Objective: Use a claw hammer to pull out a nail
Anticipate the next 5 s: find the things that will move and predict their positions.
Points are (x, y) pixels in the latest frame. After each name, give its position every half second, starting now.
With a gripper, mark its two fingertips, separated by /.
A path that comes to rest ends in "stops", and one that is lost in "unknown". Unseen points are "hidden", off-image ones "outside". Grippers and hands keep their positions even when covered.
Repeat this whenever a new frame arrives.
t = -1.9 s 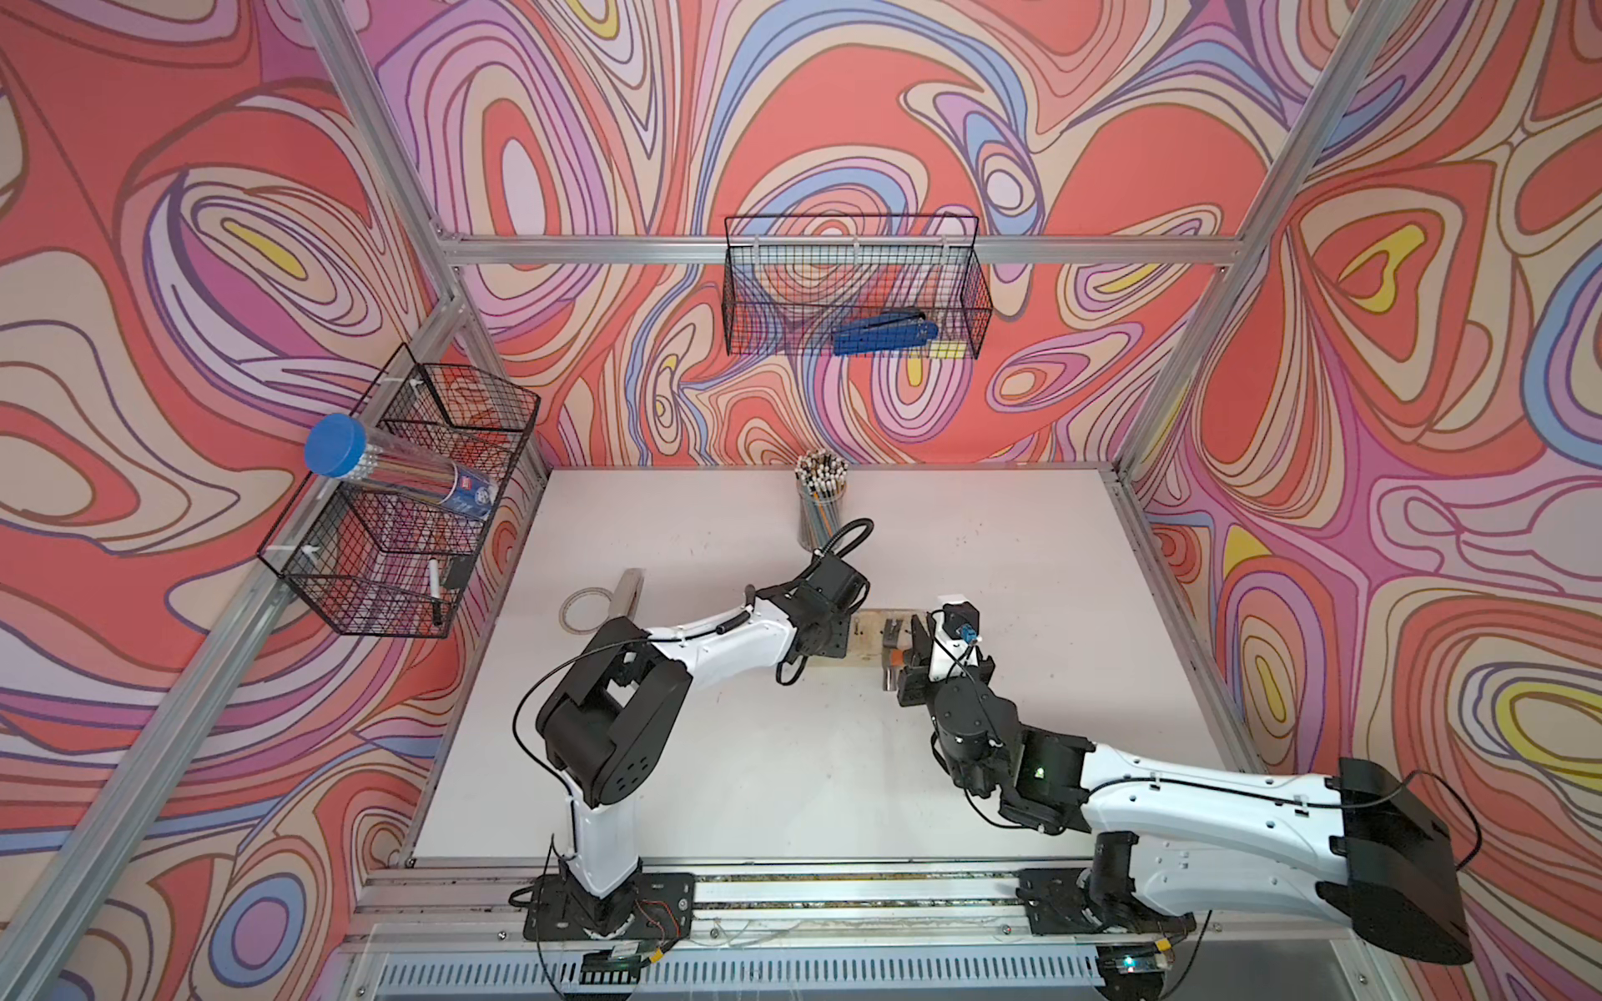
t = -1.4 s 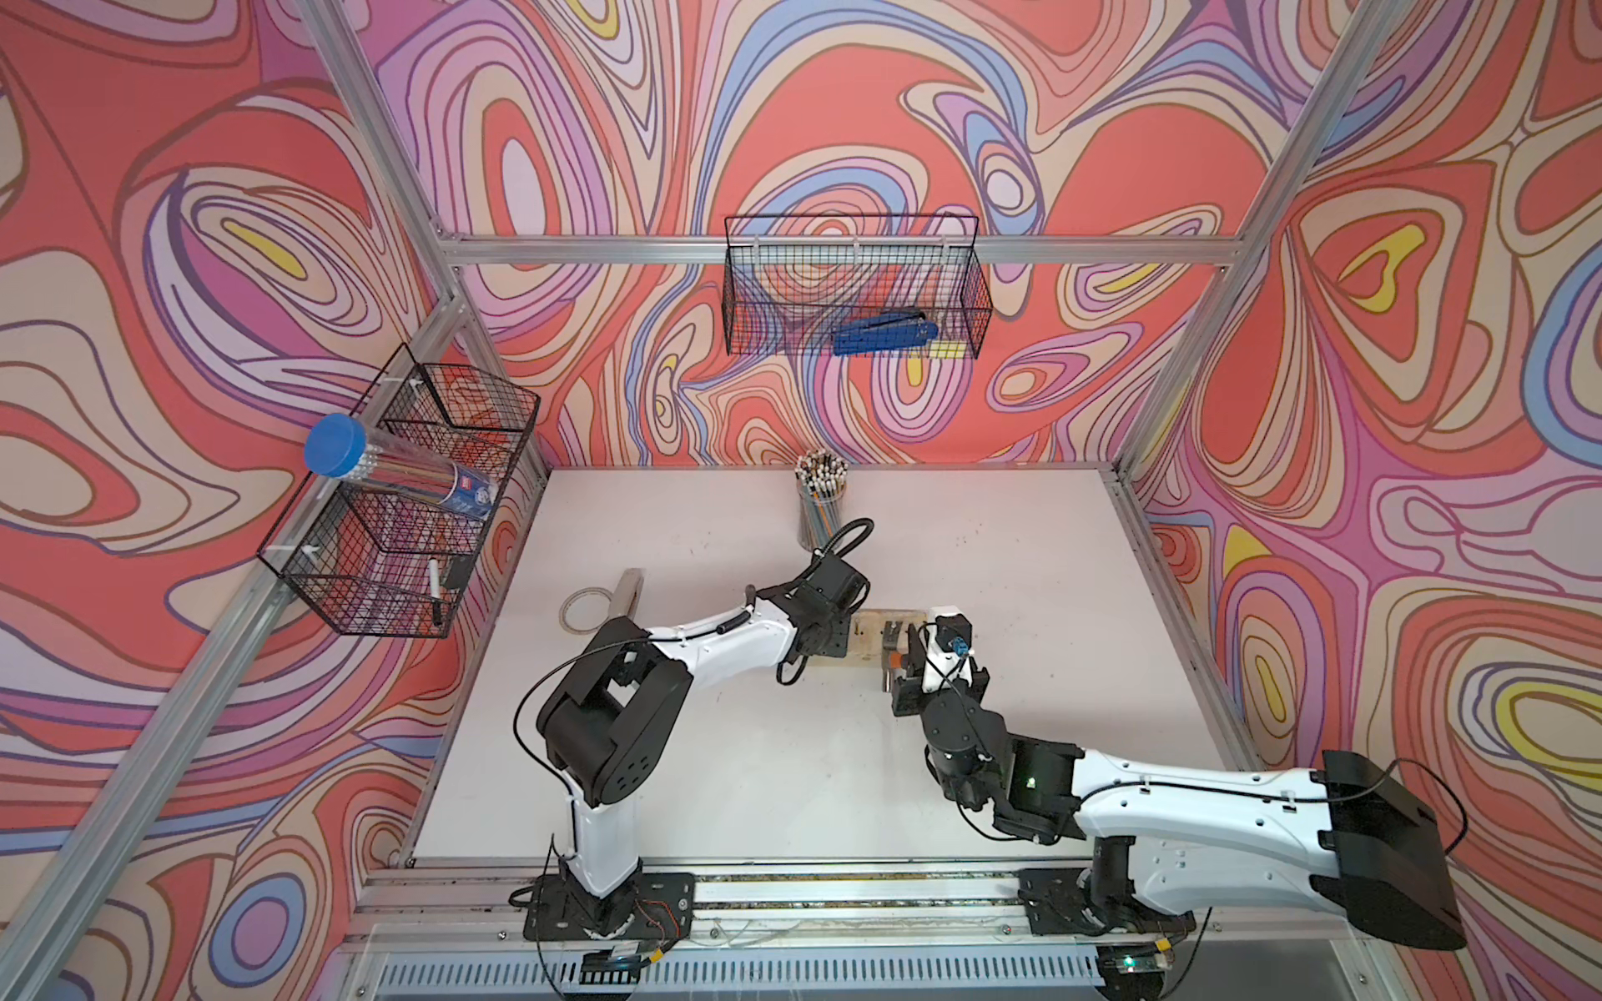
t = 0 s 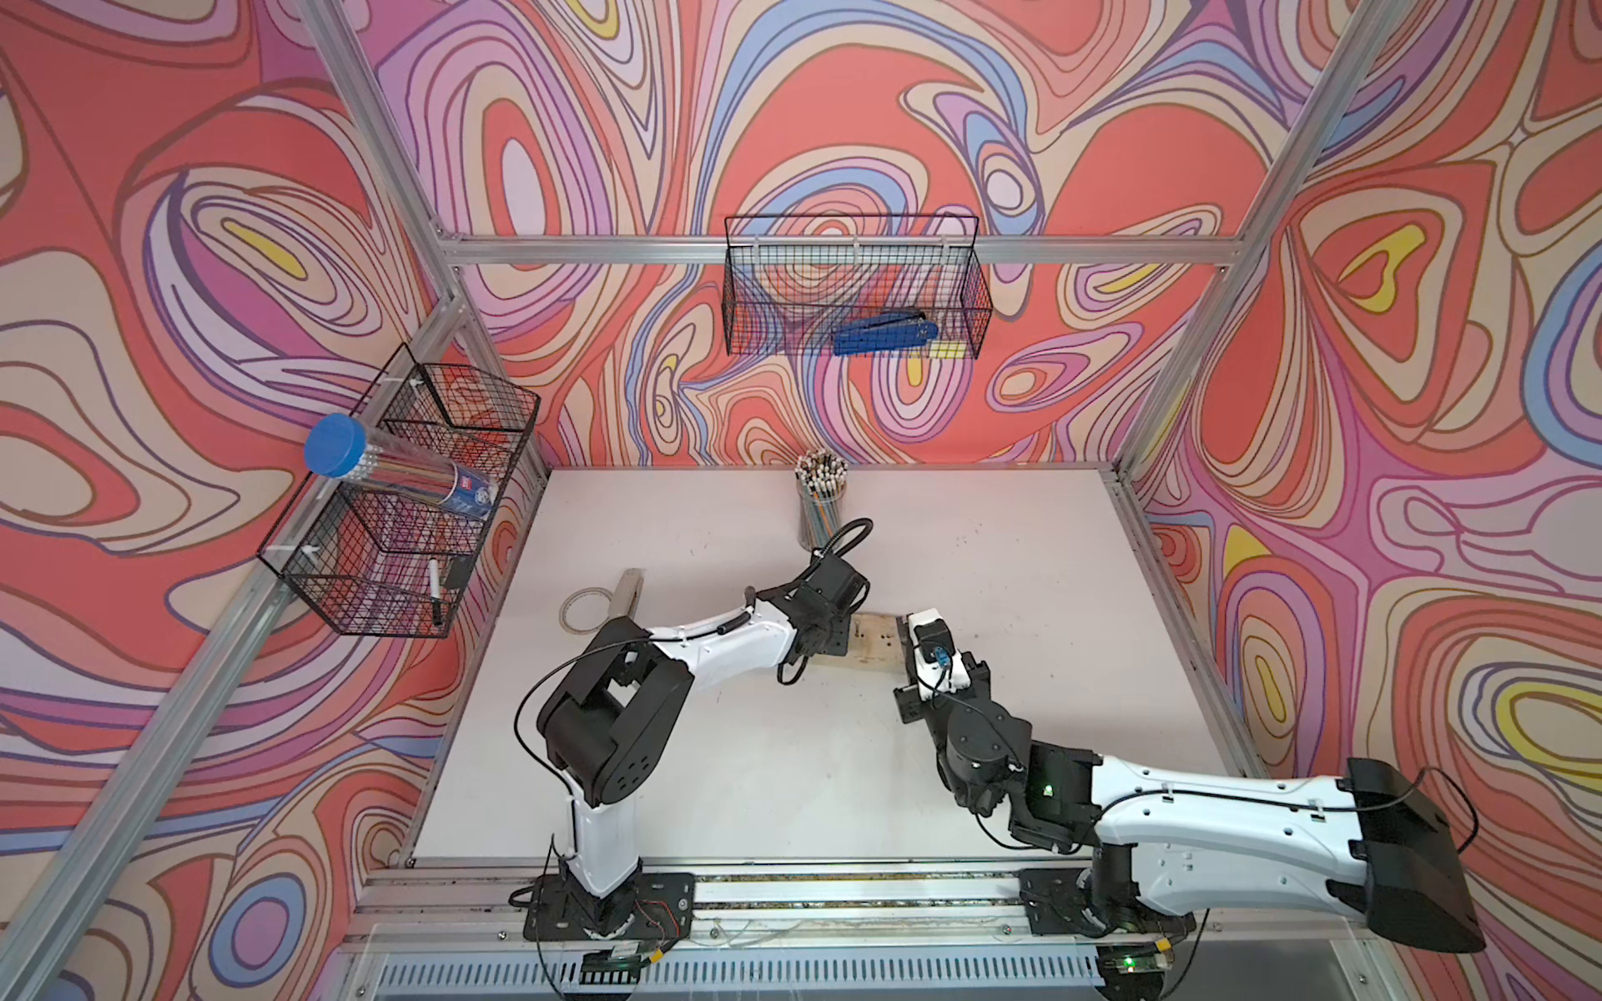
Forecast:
claw hammer with orange and black handle: (909, 663) (926, 648) (928, 642) (928, 618) (912, 620) (905, 624) (904, 626) (904, 630) (904, 637) (904, 644) (902, 661)
small metal nail: hidden hidden hidden hidden (851, 631) (848, 635) (846, 638) (846, 645) (845, 657) (844, 668) hidden
robot's left gripper: (807, 634)/(829, 637) (807, 632)/(832, 635) (806, 644)/(836, 648) (796, 647)/(830, 654) (795, 663)/(824, 681) (823, 656)/(843, 675) (828, 658)/(840, 670) (834, 670)/(836, 672) (828, 677)/(829, 679) (833, 700)/(833, 702) (848, 664)/(850, 666)
robot's right gripper: (908, 625)/(920, 621) (931, 608)/(944, 605) (935, 588)/(947, 585) (941, 540)/(952, 539) (945, 531)/(952, 533) (932, 539)/(938, 541) (933, 540)/(939, 543) (927, 544)/(933, 547) (917, 552)/(922, 554) (911, 562)/(915, 564) (901, 585)/(905, 587)

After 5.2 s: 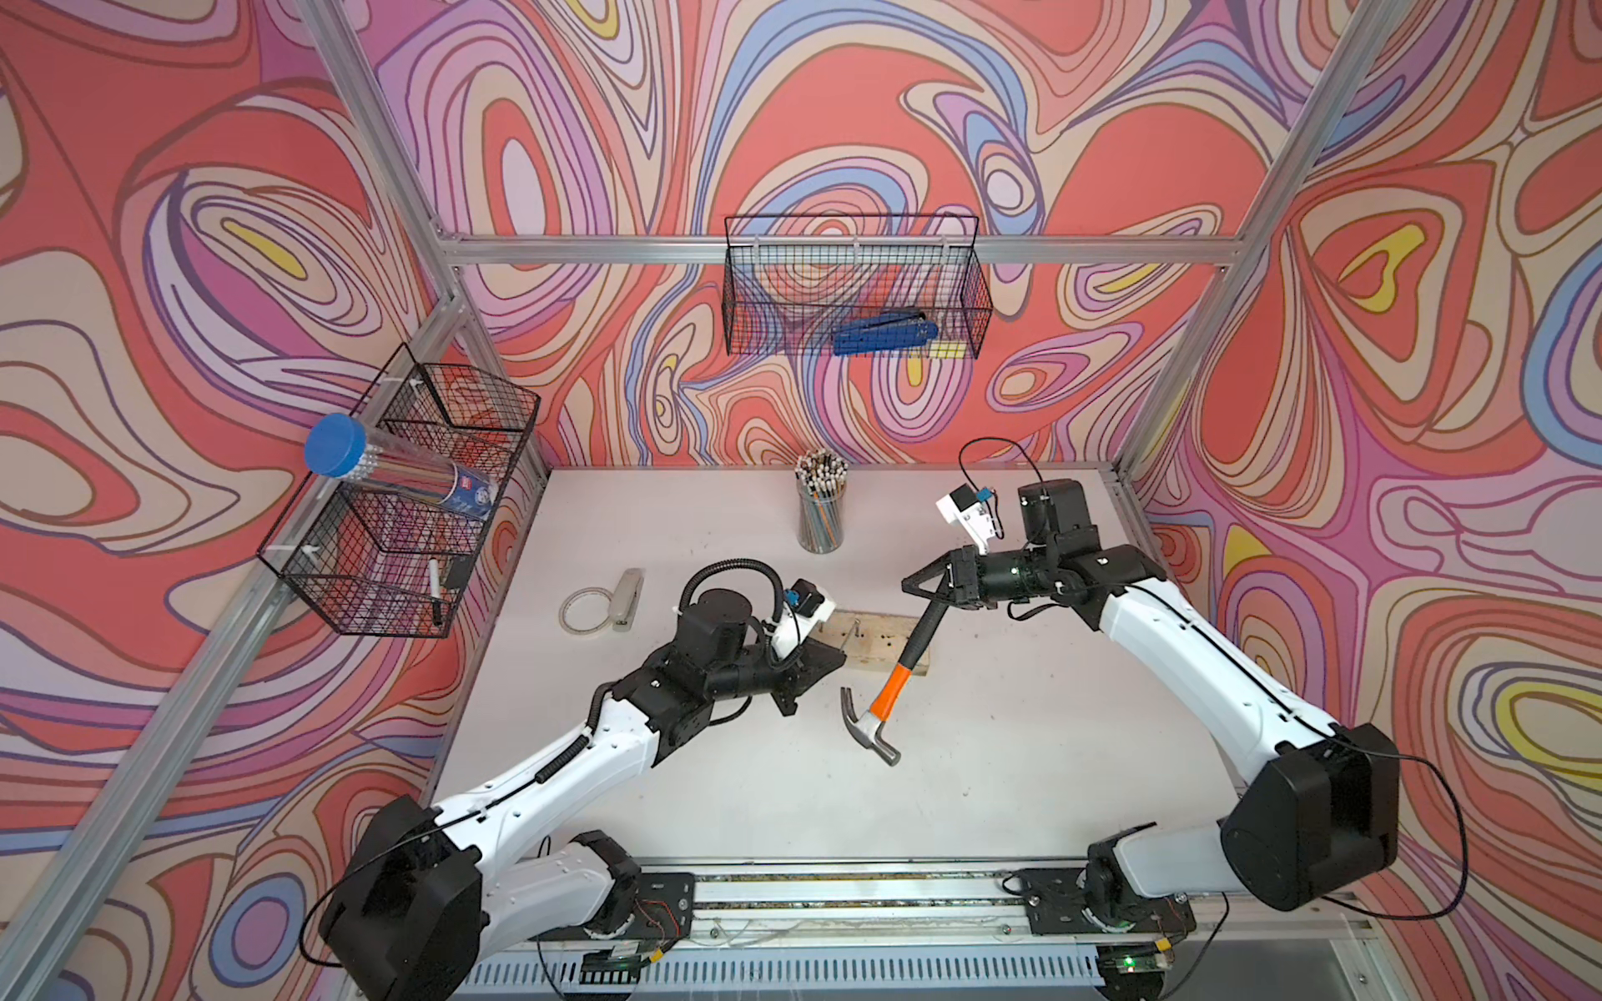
claw hammer with orange and black handle: (901, 668) (936, 643) (948, 652) (952, 653) (958, 653) (972, 655) (976, 657) (973, 657) (956, 642) (932, 617) (911, 566)
wooden block: (866, 641) (864, 641) (864, 641) (864, 641) (864, 641) (864, 641) (872, 641) (889, 639) stops
robot's left gripper: (842, 656)/(843, 657) (769, 638)/(771, 638) (740, 661)/(741, 661) (727, 671)/(733, 670) (722, 668)/(735, 666) (749, 656)/(764, 653) (777, 650)/(790, 648) (814, 658)/(827, 657) (800, 650)/(819, 649) (774, 602)/(820, 591) (814, 603)/(833, 592)
robot's right gripper: (905, 585)/(909, 587) (952, 562)/(959, 563) (966, 570)/(974, 571) (967, 573)/(976, 574) (970, 575)/(978, 576) (991, 578)/(1001, 579) (994, 583)/(1004, 585) (989, 582)/(998, 583) (979, 580)/(988, 582) (962, 540)/(970, 541) (959, 491)/(965, 493)

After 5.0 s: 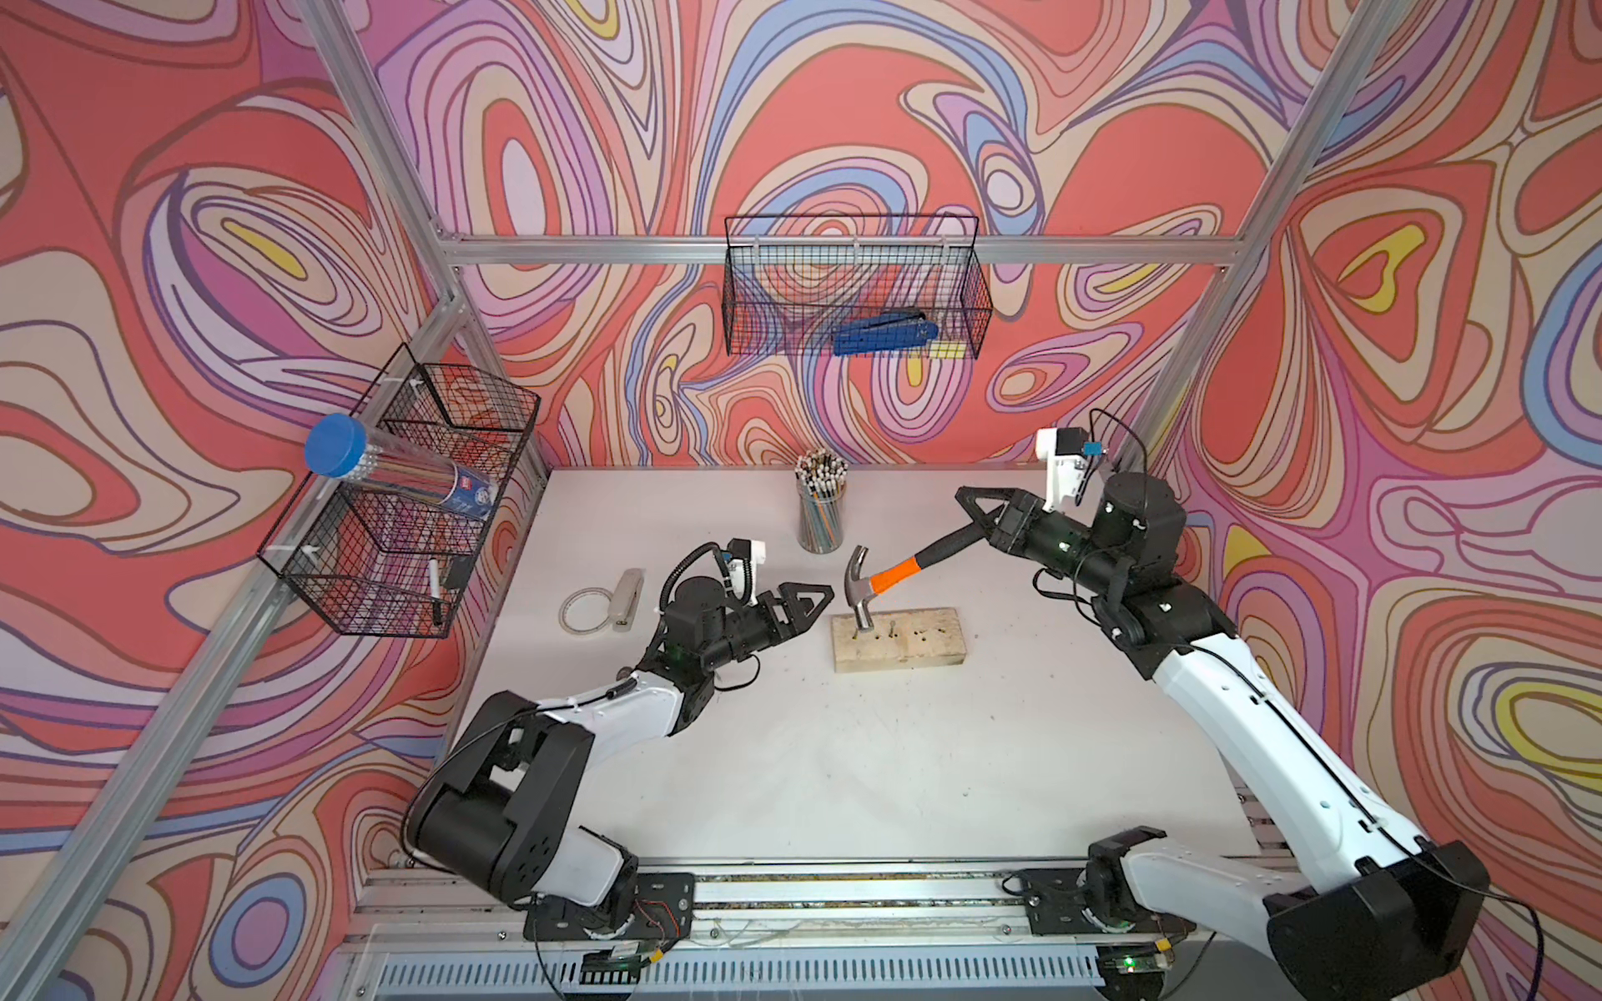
robot's left gripper: (814, 603)/(833, 592) (829, 592)/(839, 583) (835, 590)/(845, 582) (843, 592)/(853, 586) (845, 588)/(853, 585) (867, 582)/(873, 581) (873, 579)/(874, 579) (848, 574)/(849, 573) (840, 575)/(842, 573) (839, 571)/(840, 569) (837, 563)/(838, 560)
robot's right gripper: (959, 491)/(965, 493) (960, 483)/(964, 485) (969, 475)/(972, 477) (984, 476)/(988, 478) (989, 482)/(993, 484) (971, 489)/(972, 492) (973, 495)/(973, 499) (963, 524)/(992, 542) (956, 531)/(991, 546) (940, 539)/(954, 552) (941, 531)/(942, 536)

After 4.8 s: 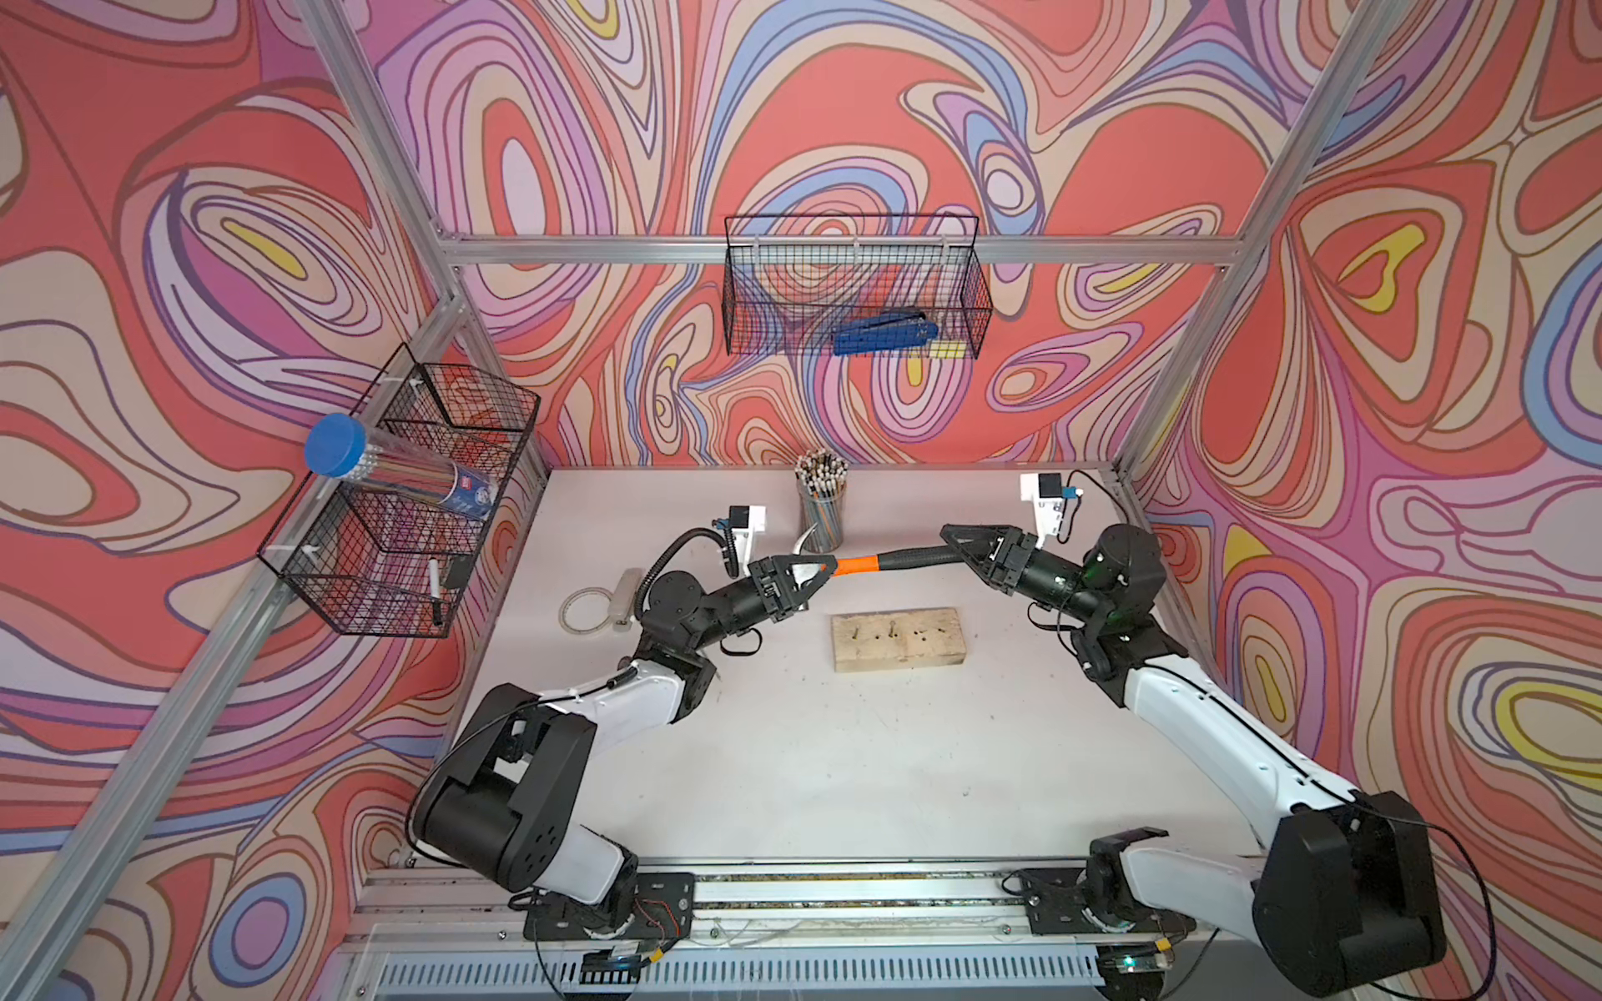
claw hammer with orange and black handle: (881, 561) (883, 557) (886, 556) (884, 562) (888, 571) (936, 577) (965, 602) (967, 618) (965, 624) (960, 631) (953, 639)
robot's left gripper: (837, 566)/(838, 563) (839, 561)/(839, 557) (842, 559)/(842, 555) (838, 563)/(838, 559) (836, 566)/(835, 554) (808, 594)/(818, 580) (813, 611)/(839, 610) (821, 611)/(847, 612) (822, 613)/(844, 613) (808, 627)/(839, 631) (845, 639)/(874, 657)
robot's right gripper: (942, 531)/(944, 537) (938, 538)/(938, 540) (935, 541)/(935, 547) (934, 546)/(934, 548) (937, 554)/(939, 555) (978, 547)/(985, 548) (1003, 571)/(1012, 573) (1002, 585)/(1011, 586) (998, 592)/(1008, 594) (980, 596)/(990, 596) (973, 600)/(983, 599)

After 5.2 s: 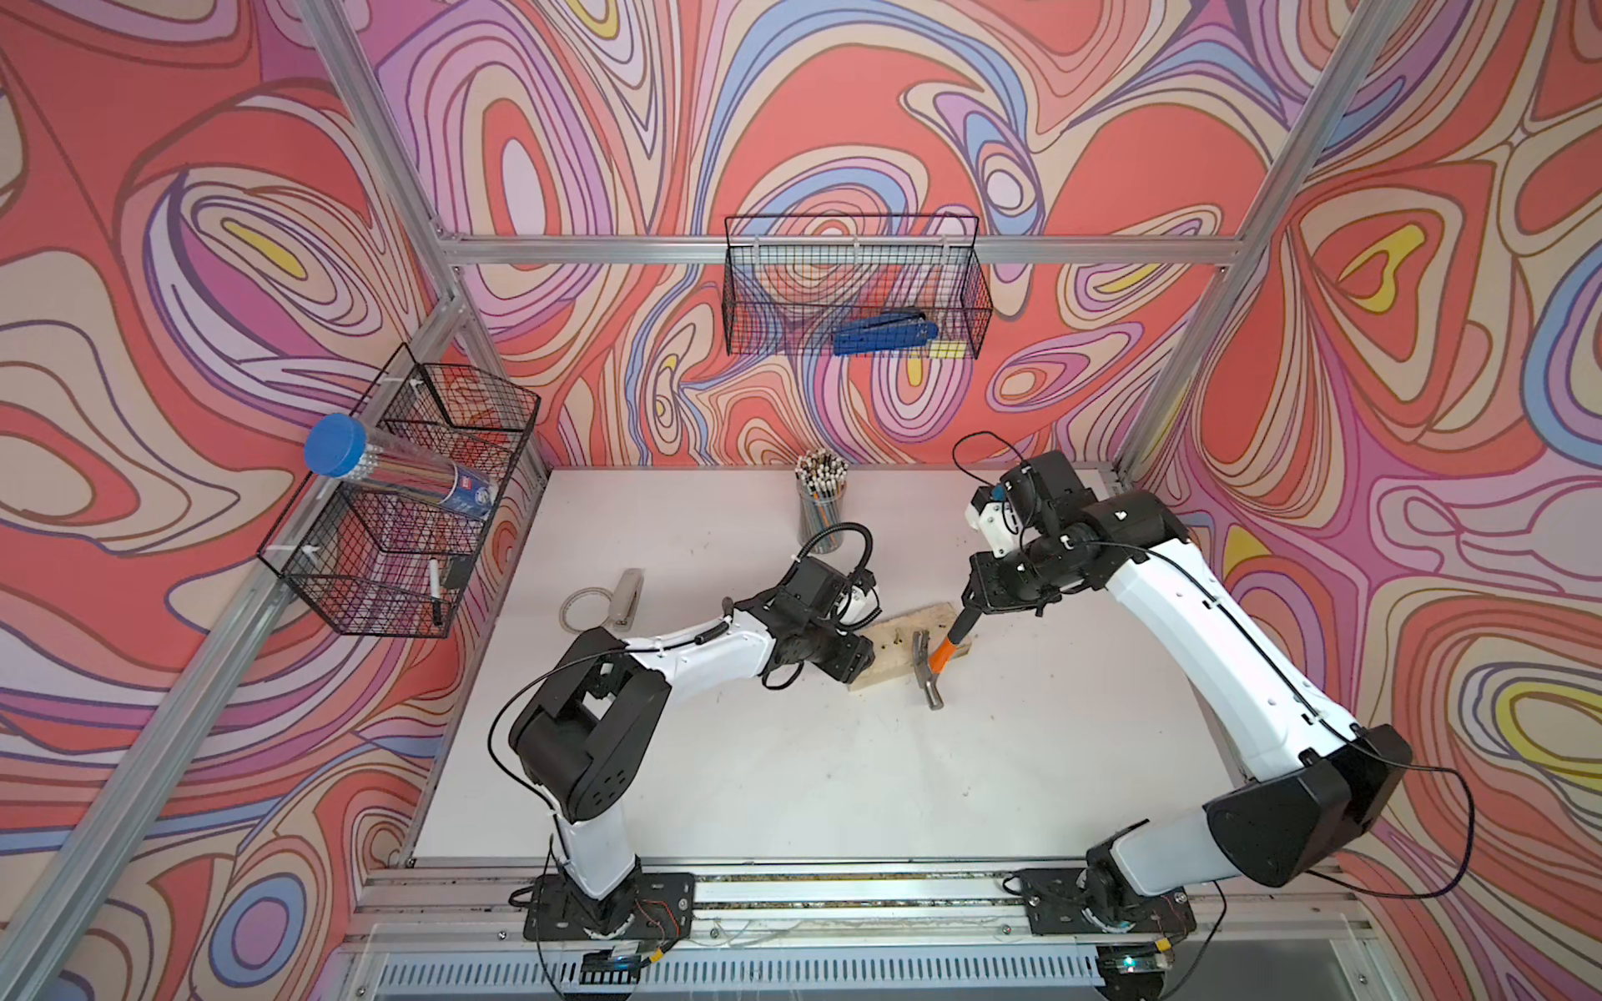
robot's right gripper: (966, 601)/(976, 600) (952, 602)/(962, 600) (935, 596)/(945, 594) (926, 591)/(937, 589) (923, 587)/(933, 585) (924, 584)/(934, 582) (935, 598)/(945, 595) stops

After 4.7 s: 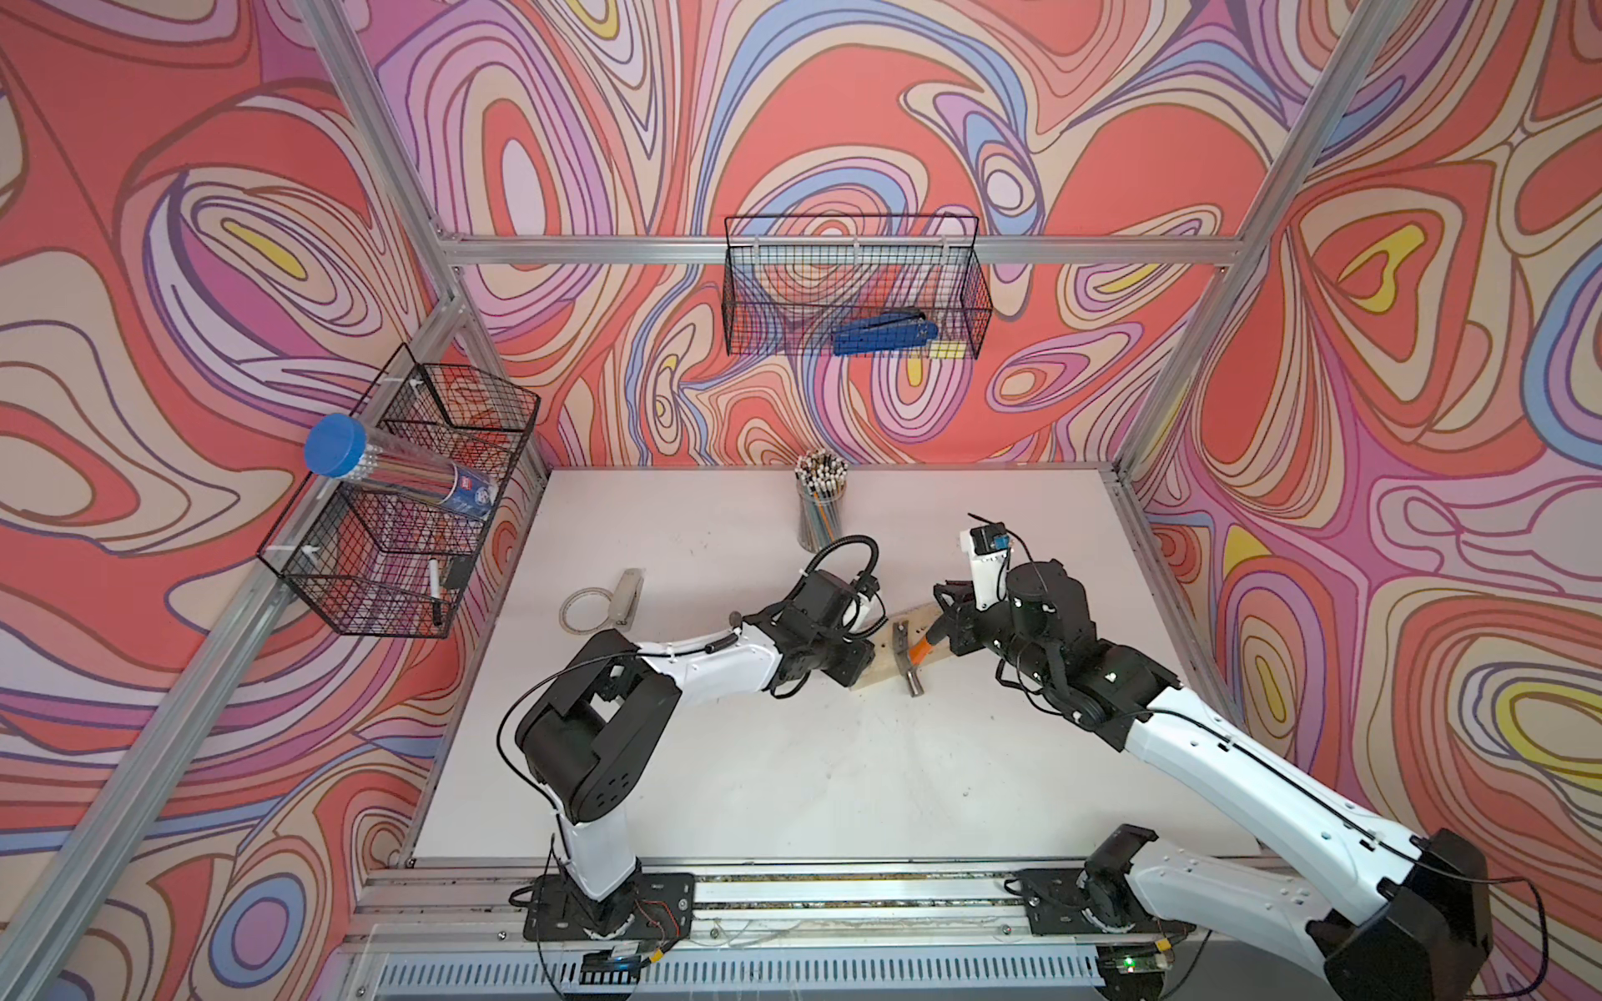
robot's right gripper: (935, 592)/(945, 589) (936, 594)/(946, 591) (939, 602)/(949, 599) (937, 600)/(947, 597) (937, 601)/(947, 598) (942, 606)/(953, 603) (947, 610)/(957, 607) (930, 614)/(940, 610) (938, 620)/(948, 616) (948, 623)/(959, 620) (956, 628)/(967, 625)

